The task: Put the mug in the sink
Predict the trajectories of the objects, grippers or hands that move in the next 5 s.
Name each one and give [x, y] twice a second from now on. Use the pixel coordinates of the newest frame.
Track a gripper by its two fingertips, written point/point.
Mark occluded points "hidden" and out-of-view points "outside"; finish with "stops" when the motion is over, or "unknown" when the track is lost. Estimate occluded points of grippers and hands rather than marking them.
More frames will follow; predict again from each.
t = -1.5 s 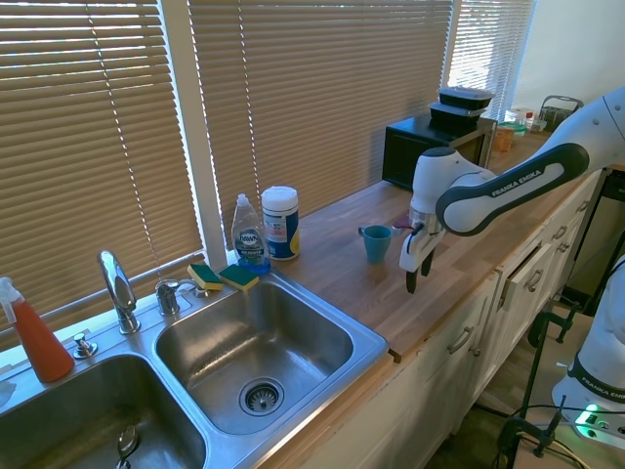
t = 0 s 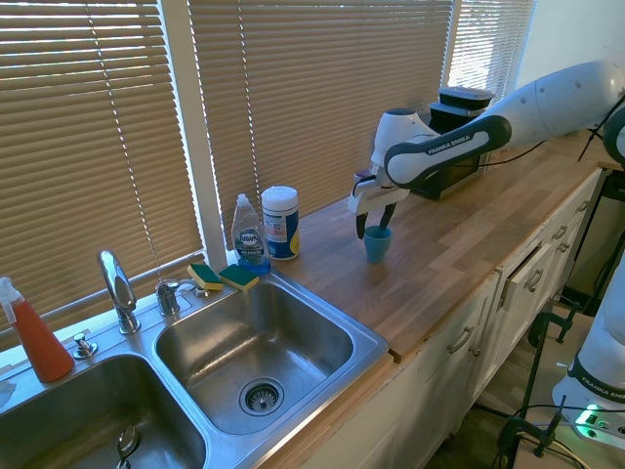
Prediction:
teal mug: [376, 243] [376, 243] [376, 243] [376, 244] [367, 246] [358, 248] [345, 253] [315, 271] [272, 311] [269, 330] [267, 344]
gripper: [381, 229]/[361, 237] [375, 242]/[355, 250] [378, 246]/[358, 253] [374, 248]/[364, 252] [370, 249]/[369, 250] [362, 245]/[361, 245] [338, 257]/[337, 257] [312, 273]/[311, 273] [262, 319]/[261, 319] [258, 336]/[258, 336] [261, 355]/[261, 355]

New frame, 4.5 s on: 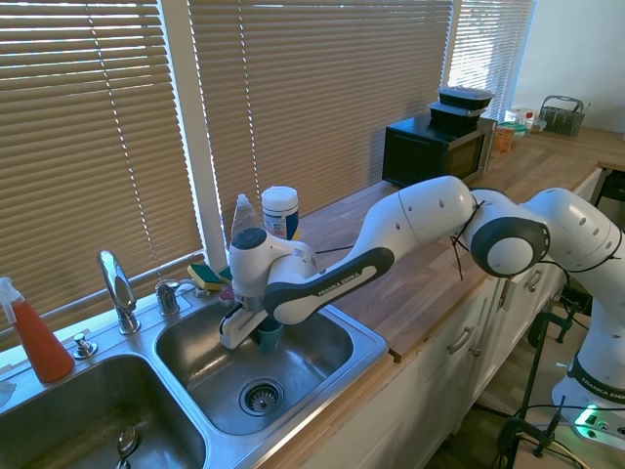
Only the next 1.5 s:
teal mug: [269, 331] [267, 345] [265, 350] [264, 350]
gripper: [259, 338]/[259, 338] [261, 355]/[260, 355] [256, 354]/[256, 354] [255, 341]/[245, 349]

